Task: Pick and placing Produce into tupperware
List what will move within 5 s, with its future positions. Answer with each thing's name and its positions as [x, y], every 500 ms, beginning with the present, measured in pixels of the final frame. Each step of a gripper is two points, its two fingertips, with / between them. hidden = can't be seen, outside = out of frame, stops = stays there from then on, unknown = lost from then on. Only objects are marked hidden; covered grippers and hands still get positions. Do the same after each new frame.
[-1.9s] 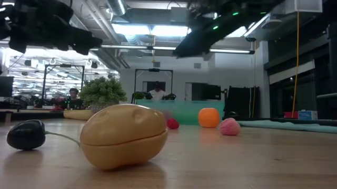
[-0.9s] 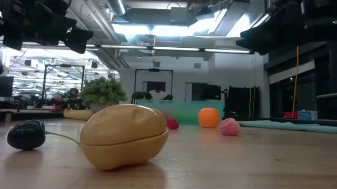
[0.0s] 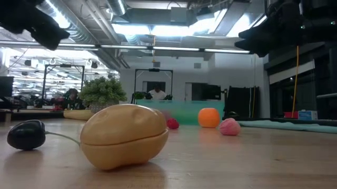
robot's left gripper: [68, 35]/[48, 21] [39, 21]/outside outside outside outside [2, 58]/outside outside outside outside outside outside
robot's right gripper: [239, 35]/[234, 45] [233, 37]/[229, 47] [234, 38]/[227, 50] stops

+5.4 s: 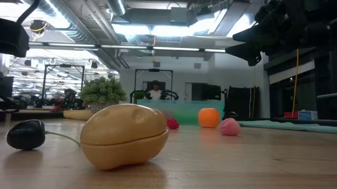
red toy tomato: hidden hidden hidden hidden [5, 97] [31, 46] [46, 14] [45, 7] [49, 5] [75, 24] [92, 33]
robot's left gripper: outside outside outside outside outside [41, 57]/[25, 42] [64, 16]/outside outside [70, 11]/outside [91, 31]/[76, 19] [104, 41]/[94, 32]

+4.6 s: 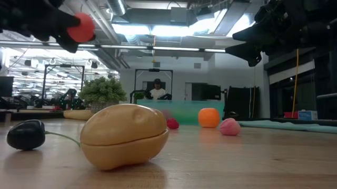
red toy tomato: [81, 28] [94, 35] [102, 42] [115, 48] [129, 54] [148, 58] [156, 64] [156, 72] [155, 91] [155, 110] [155, 114]
robot's left gripper: [95, 36]/[81, 24] [106, 41]/[97, 33] [112, 48]/[105, 41] [113, 50]/[107, 43] [128, 57]/[126, 52] [153, 63]/[155, 58] [158, 70]/[160, 66] [155, 75]/[157, 71] [157, 93]/[159, 91] [155, 112]/[156, 111] [155, 112]/[157, 112]
robot's right gripper: [233, 37]/[225, 50] [233, 37]/[225, 50] [233, 37]/[225, 50] [233, 37]/[225, 50] [233, 37]/[225, 50] [233, 40]/[225, 52] [233, 41]/[225, 52] [233, 43]/[225, 54] stops

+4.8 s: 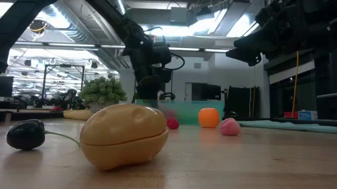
robot's left gripper: [155, 112]/[156, 112] [154, 109]/[156, 107] [158, 72]/[159, 68] [147, 49]/[146, 43] [129, 25]/[122, 16] [111, 18]/[101, 8] [99, 21]/[84, 9] [93, 32]/[75, 21] [91, 31]/[72, 19] stops
robot's right gripper: [233, 45]/[225, 54] [234, 45]/[225, 54] [234, 46]/[226, 56] [234, 46]/[226, 57] [234, 43]/[226, 54] [234, 43]/[226, 54] [236, 41]/[227, 53] [248, 45]/[238, 58] [244, 70]/[235, 78] [242, 89]/[233, 92] [235, 105]/[227, 105]

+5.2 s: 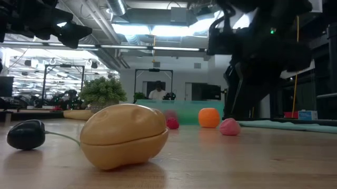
pink toy fruit: [230, 127] [229, 127] [229, 127] [229, 127] [224, 114] [230, 76] [235, 38] [239, 36] [242, 37] [240, 47] [234, 57]
robot's right gripper: [233, 118]/[226, 115] [231, 136]/[225, 130] [228, 136]/[224, 131] [225, 134]/[222, 131] [219, 120]/[217, 119] [211, 61]/[210, 64] [230, 39]/[229, 43] [233, 34]/[231, 39] [236, 34]/[234, 40] [231, 47]/[233, 51] [230, 57]/[233, 60]

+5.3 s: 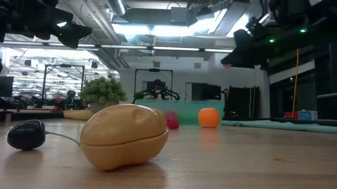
pink toy fruit: [228, 62] [215, 63] [202, 63] [201, 66] [204, 70] [202, 76] [202, 95] [202, 109] [202, 118] stops
robot's right gripper: [220, 62]/[224, 65] [202, 59]/[206, 61] [192, 64]/[196, 66] [200, 62]/[204, 66] [201, 73]/[204, 76] [198, 76]/[201, 78] [197, 98]/[200, 99] [198, 112]/[201, 112] [197, 112]/[201, 112] [198, 112]/[201, 112] [185, 86]/[189, 87]

